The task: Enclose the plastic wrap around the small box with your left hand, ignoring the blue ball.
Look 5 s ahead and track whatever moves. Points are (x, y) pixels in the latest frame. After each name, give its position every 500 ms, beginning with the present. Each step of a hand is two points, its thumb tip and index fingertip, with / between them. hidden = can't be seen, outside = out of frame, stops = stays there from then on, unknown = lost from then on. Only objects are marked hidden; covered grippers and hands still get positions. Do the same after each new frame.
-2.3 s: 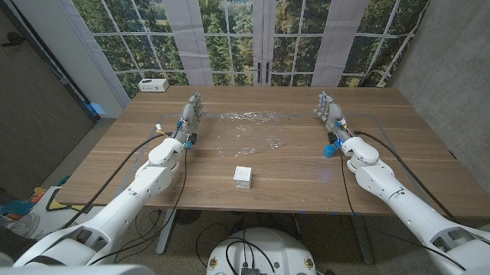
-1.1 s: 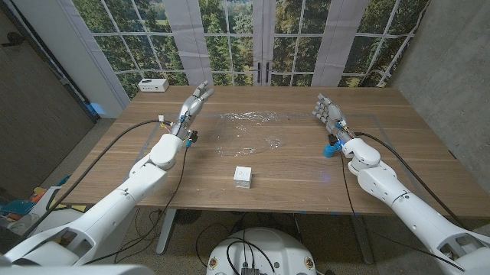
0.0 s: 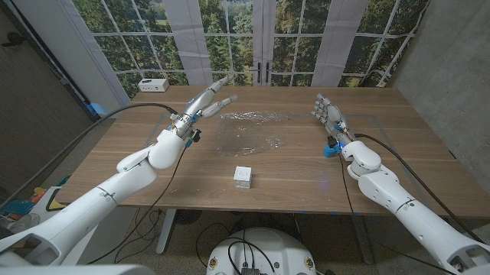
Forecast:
left robot hand: (236, 97)/(234, 76) (246, 105)/(247, 80) (254, 115)/(256, 88) (260, 128)/(269, 101) (264, 139)/(275, 115) (268, 150)/(279, 128) (266, 161)/(280, 140) (261, 172)/(278, 152) (253, 179)/(272, 158) (245, 185)/(263, 163) (240, 187)/(261, 170)
right robot hand: (316, 109)/(319, 95) (316, 110)/(319, 95) (316, 110)/(319, 95) (316, 111)/(319, 96) (317, 112)/(320, 97) (317, 113)/(320, 98) (316, 114)/(319, 99) (315, 117)/(318, 102) stops

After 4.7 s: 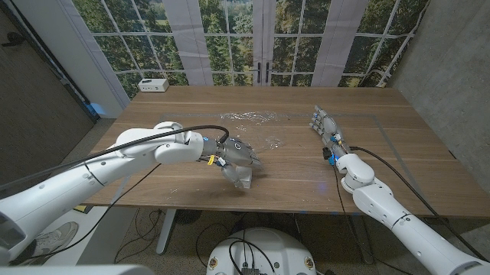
small white box: (243, 177) (243, 177) (243, 176) (243, 175) (247, 168) (256, 158) (259, 144) (258, 132) (255, 124) (252, 119) (249, 115)
left robot hand: (242, 188)/(262, 167) (239, 186)/(261, 172) (238, 184)/(257, 175) (239, 182)/(254, 175) (244, 177)/(258, 167) (253, 166)/(265, 156) (256, 154)/(266, 141) (256, 143)/(265, 126) (254, 133)/(262, 118) (252, 128)/(258, 114) (250, 125)/(256, 111)

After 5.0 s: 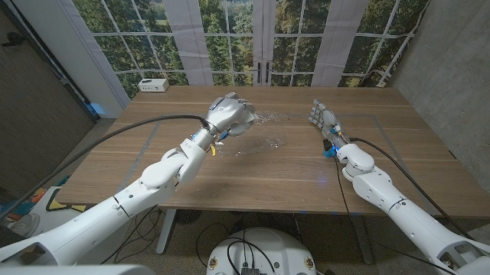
small white box: (249, 115) (246, 113) (243, 112) (242, 112) (243, 114) (244, 118) (244, 121) (245, 125) stops
left robot hand: (250, 125)/(256, 111) (247, 122)/(253, 109) (246, 120)/(251, 108) (246, 121)/(251, 109) (246, 123)/(251, 112) (246, 125)/(252, 117) stops
right robot hand: (312, 114)/(315, 99) (311, 114)/(314, 100) (310, 113)/(311, 99) (308, 111)/(306, 95) (305, 108)/(302, 92) (303, 107)/(298, 92) (302, 107)/(296, 91) (301, 106)/(295, 91) stops

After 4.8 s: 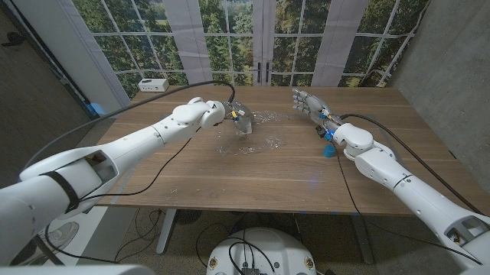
left robot hand: (244, 131)/(253, 120) (245, 130)/(253, 117) (246, 128)/(252, 113) (247, 127)/(252, 110) (239, 133)/(248, 118) (233, 139)/(243, 127) (227, 146)/(234, 133) (223, 151)/(227, 138) (221, 153)/(225, 142) (220, 154)/(224, 145) (220, 154)/(225, 147)
right robot hand: (299, 105)/(292, 89) (298, 105)/(292, 90) (297, 105)/(291, 90) (296, 105)/(290, 91) (294, 106)/(287, 91) (291, 107)/(284, 92) stops

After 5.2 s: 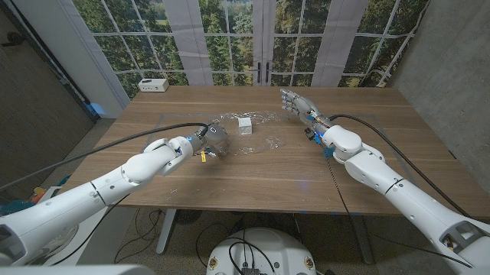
left robot hand: (220, 154)/(225, 147) (217, 153)/(225, 145) (217, 145)/(226, 137) (221, 136)/(227, 125) (226, 131)/(233, 117) (231, 127)/(239, 112) (236, 126)/(245, 109) (241, 126)/(249, 109) (245, 125)/(252, 106) (243, 116)/(248, 94) (240, 116)/(246, 93)
right robot hand: (288, 105)/(280, 90) (288, 105)/(280, 90) (288, 105)/(280, 90) (288, 105)/(281, 90) (289, 106)/(283, 90) (291, 106)/(285, 91) (293, 106)/(287, 91) (296, 107)/(290, 91) stops

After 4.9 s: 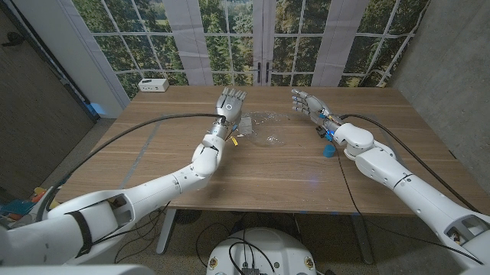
left robot hand: (240, 116)/(246, 92) (241, 114)/(249, 93) (242, 107)/(251, 91) (242, 108)/(249, 91) (245, 105)/(247, 87) (249, 92)/(242, 76) (252, 92)/(248, 79) (256, 97)/(258, 84) (259, 101)/(263, 92) (260, 103)/(267, 95) (264, 107)/(270, 99)
right robot hand: (298, 106)/(292, 90) (299, 106)/(292, 91) (299, 106)/(292, 91) (300, 107)/(293, 91) (300, 107)/(293, 92) (300, 106)/(293, 91) (301, 104)/(294, 89) (300, 100)/(293, 84) (297, 97)/(290, 81) stops

